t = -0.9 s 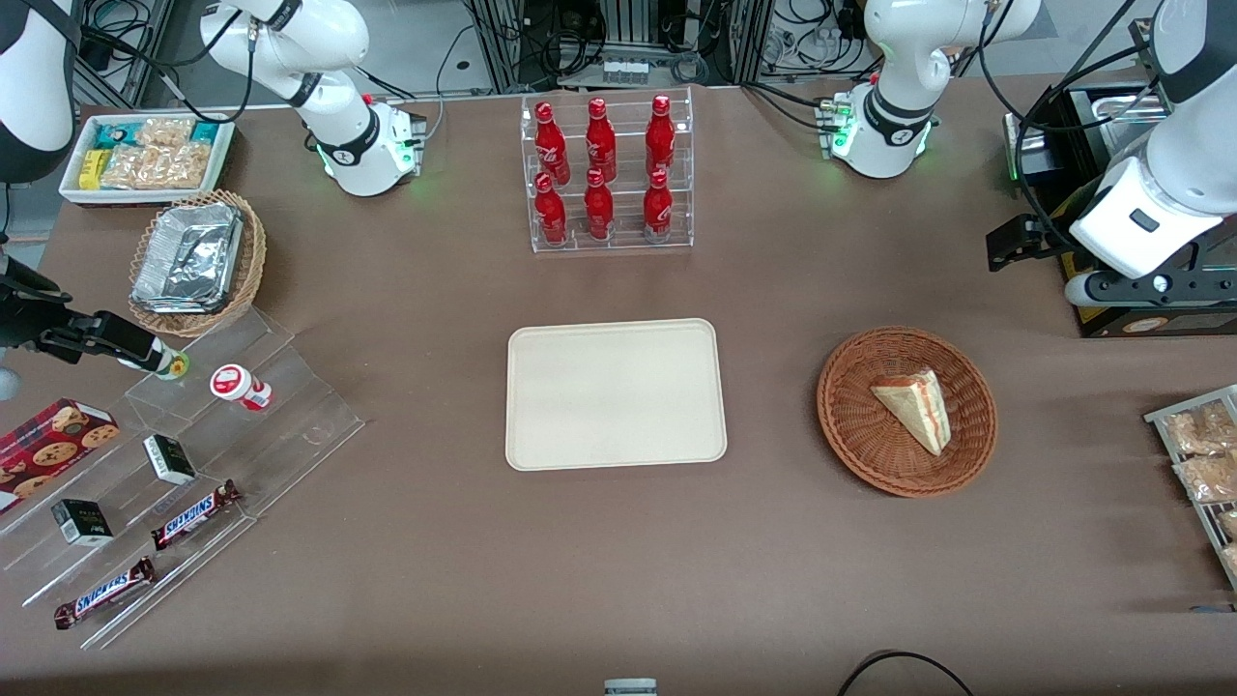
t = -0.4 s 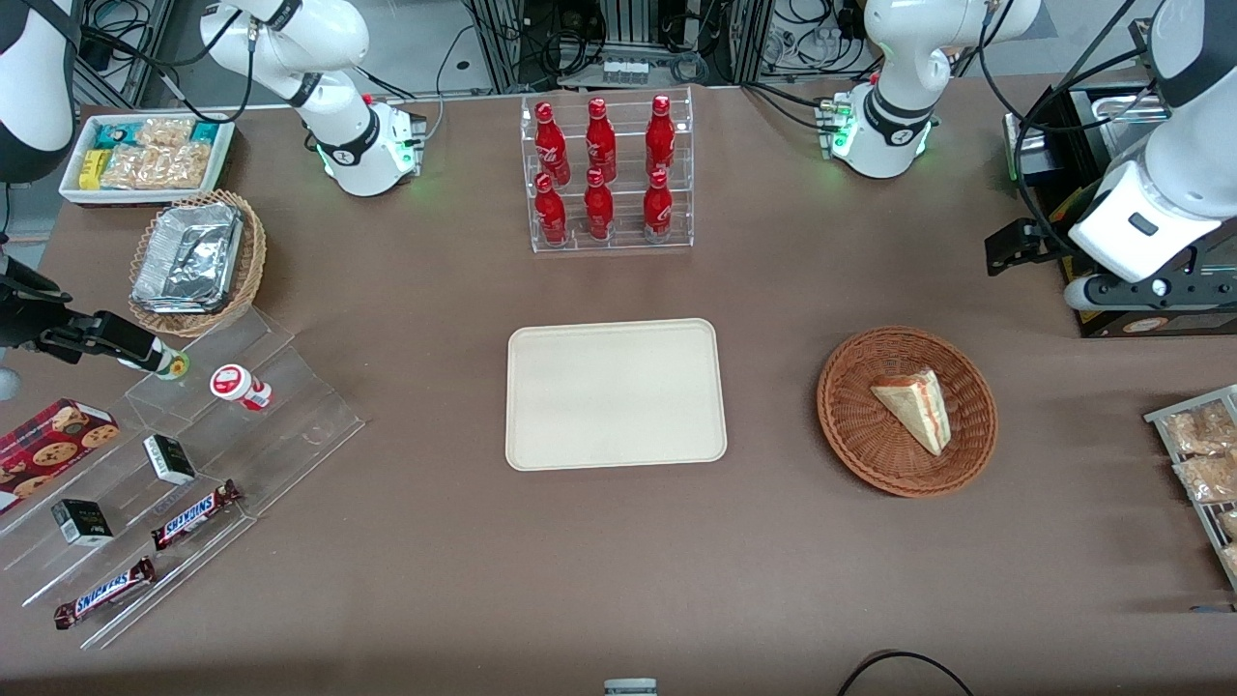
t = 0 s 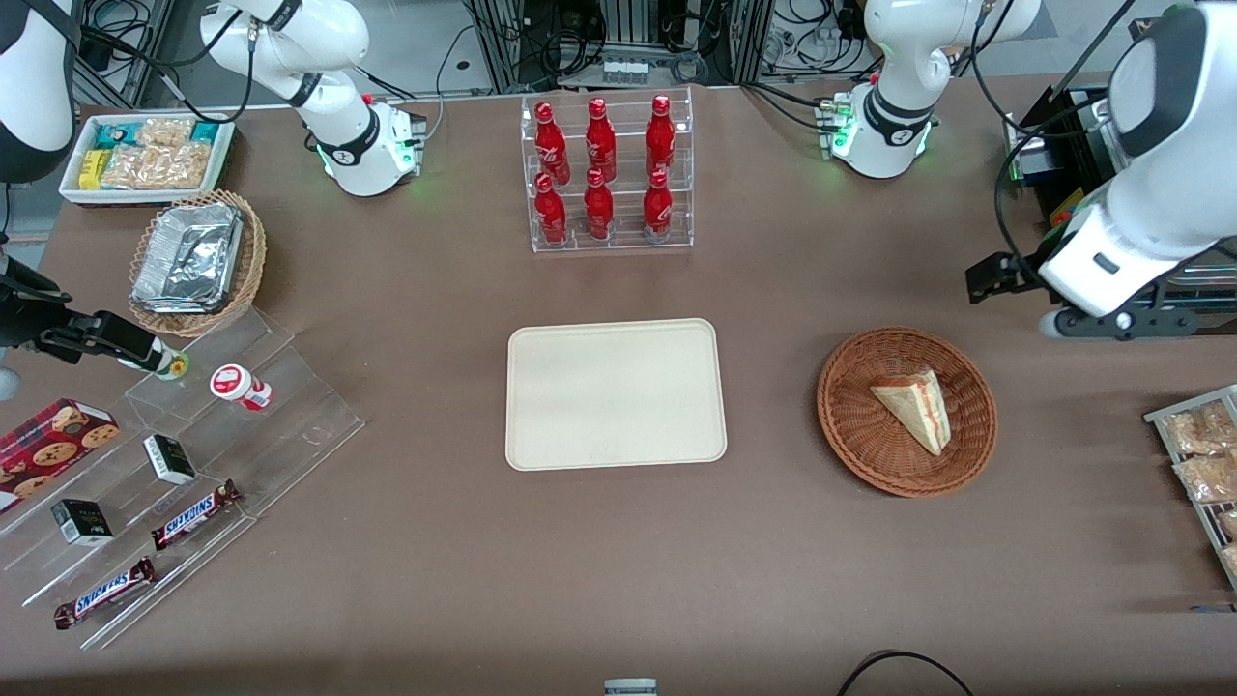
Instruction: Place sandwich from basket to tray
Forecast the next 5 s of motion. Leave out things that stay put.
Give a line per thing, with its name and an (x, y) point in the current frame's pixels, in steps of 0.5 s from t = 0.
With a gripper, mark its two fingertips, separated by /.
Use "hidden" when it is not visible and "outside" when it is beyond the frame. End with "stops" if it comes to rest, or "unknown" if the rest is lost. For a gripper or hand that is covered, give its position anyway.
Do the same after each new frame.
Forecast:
triangular sandwich: (918, 406) (918, 406) (918, 406) (918, 406) (918, 406) (918, 406) (918, 406) (918, 406) (910, 404) (848, 397) (764, 394)
gripper: (976, 296)/(1049, 295) (947, 326)/(1013, 326) (928, 345)/(990, 344) (918, 359)/(975, 352) (916, 383)/(961, 356) (911, 396)/(951, 365) (903, 406)/(942, 376) (901, 404)/(929, 381) (908, 391)/(920, 383) (863, 377)/(871, 374) (759, 369)/(767, 367)

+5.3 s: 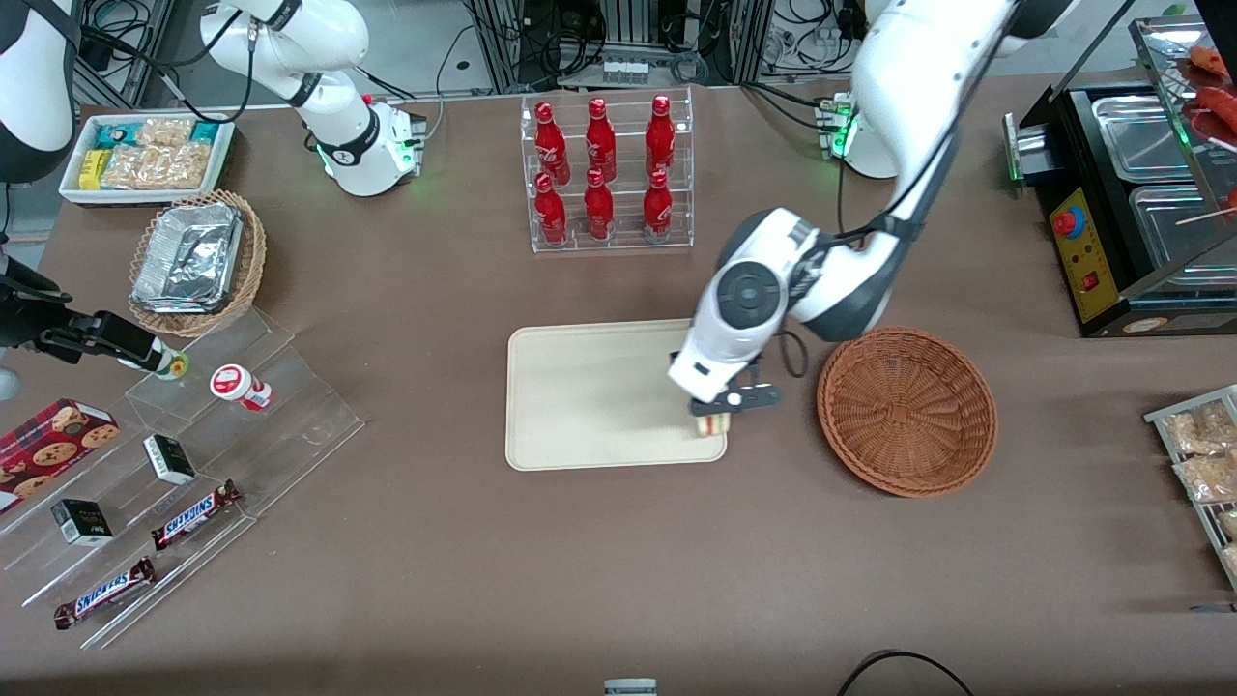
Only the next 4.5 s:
triangular sandwich: (709, 394) (649, 392) (639, 392) (630, 392) stops
gripper: (707, 370)/(715, 368) (642, 368)/(650, 367) (619, 367)/(627, 365) (616, 369)/(624, 367) (607, 372)/(634, 365) (592, 370)/(644, 357) (612, 352)/(670, 341) (699, 366)/(763, 355) (809, 354)/(877, 354) (925, 317)/(996, 324)

